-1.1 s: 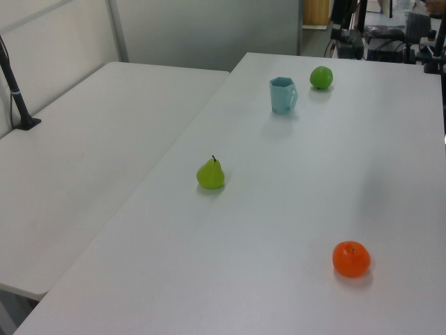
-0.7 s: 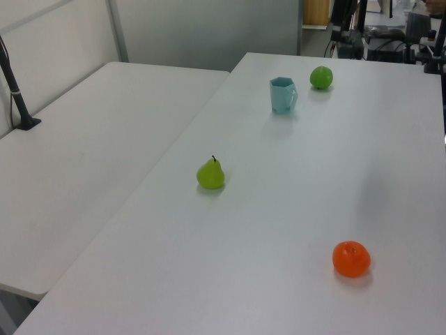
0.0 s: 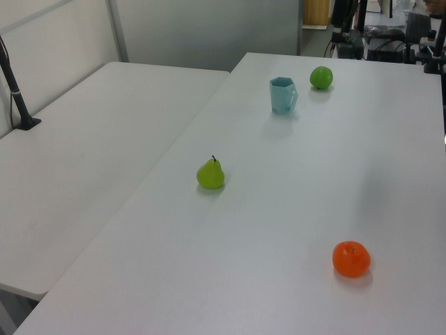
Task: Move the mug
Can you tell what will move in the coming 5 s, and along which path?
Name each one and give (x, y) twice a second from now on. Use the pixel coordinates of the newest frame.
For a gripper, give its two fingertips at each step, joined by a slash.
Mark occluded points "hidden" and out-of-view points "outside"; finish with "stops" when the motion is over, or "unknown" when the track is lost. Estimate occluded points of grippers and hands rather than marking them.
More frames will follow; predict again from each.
light blue mug: (283, 95) (283, 95) (283, 95) (283, 95) (283, 95) (283, 95) (283, 95) (282, 95) (280, 94) (279, 88) (276, 66)
gripper: (344, 32)/(335, 42) (345, 34)/(336, 43) (325, 39)/(309, 46) (312, 58)/(293, 64) (311, 77)/(292, 86) (306, 93)/(288, 102) (302, 96)/(284, 105) (297, 104)/(288, 109) (294, 106)/(290, 109) (293, 102)/(288, 104) (289, 78)/(284, 81)

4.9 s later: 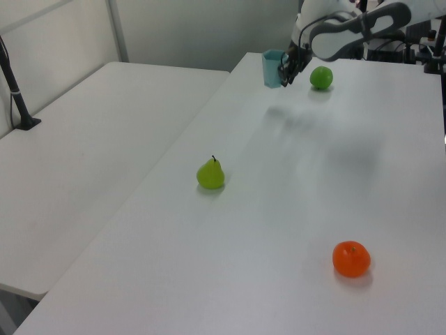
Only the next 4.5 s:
light blue mug: (275, 68) (281, 53) (315, 79) (336, 120) (333, 133) (332, 135) (336, 137) stops
gripper: (289, 83)/(284, 86) (300, 65)/(295, 67) (339, 85)/(337, 88) (359, 123)/(359, 127) (355, 139)/(354, 143) (353, 141)/(352, 145) (359, 139)/(357, 152) (357, 108)/(354, 122) (350, 53)/(343, 64) (342, 42)/(331, 52)

